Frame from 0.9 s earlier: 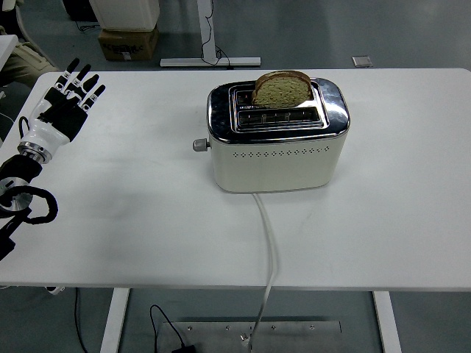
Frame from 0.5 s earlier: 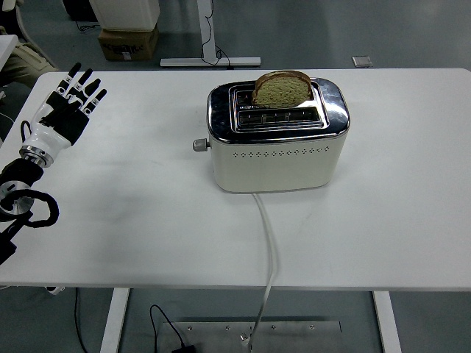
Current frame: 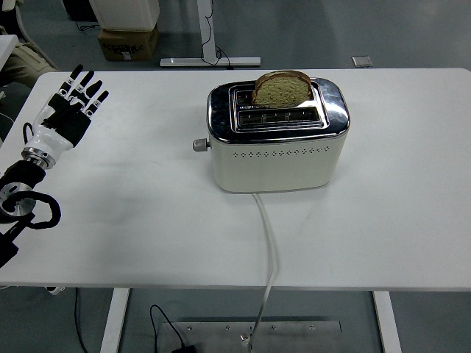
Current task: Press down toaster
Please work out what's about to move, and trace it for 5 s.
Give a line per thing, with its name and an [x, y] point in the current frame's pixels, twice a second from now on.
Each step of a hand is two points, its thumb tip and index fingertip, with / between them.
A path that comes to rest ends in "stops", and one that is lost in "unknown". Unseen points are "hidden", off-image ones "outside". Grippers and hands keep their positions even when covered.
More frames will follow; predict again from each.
black and white robot hand: [101, 82]/[81, 65] [99, 77]/[80, 61] [95, 60]/[74, 42] [90, 38]/[71, 15] [130, 117]/[141, 53] [112, 162]/[145, 99] [133, 180]/[173, 121] [142, 185]/[183, 129] [147, 189]/[187, 135] [147, 189]/[187, 135] [153, 189]/[193, 137]

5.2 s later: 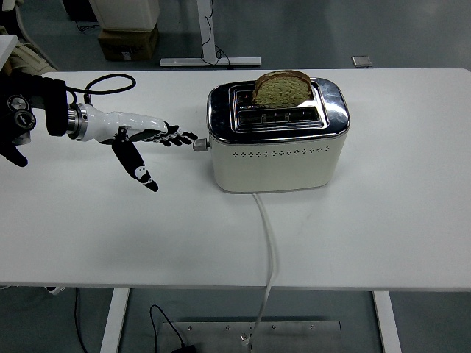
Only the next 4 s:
bread slice: [282, 94] [282, 95] [281, 104] [281, 104] [281, 89] stops
black and white robot hand: [157, 190]/[197, 138] [156, 196]/[197, 145] [160, 200]/[199, 150] [162, 206]/[200, 156] [151, 209]/[186, 159] [118, 169]/[147, 113] [115, 94]/[128, 46] [120, 20]/[112, 0] [111, 0]/[97, 0]

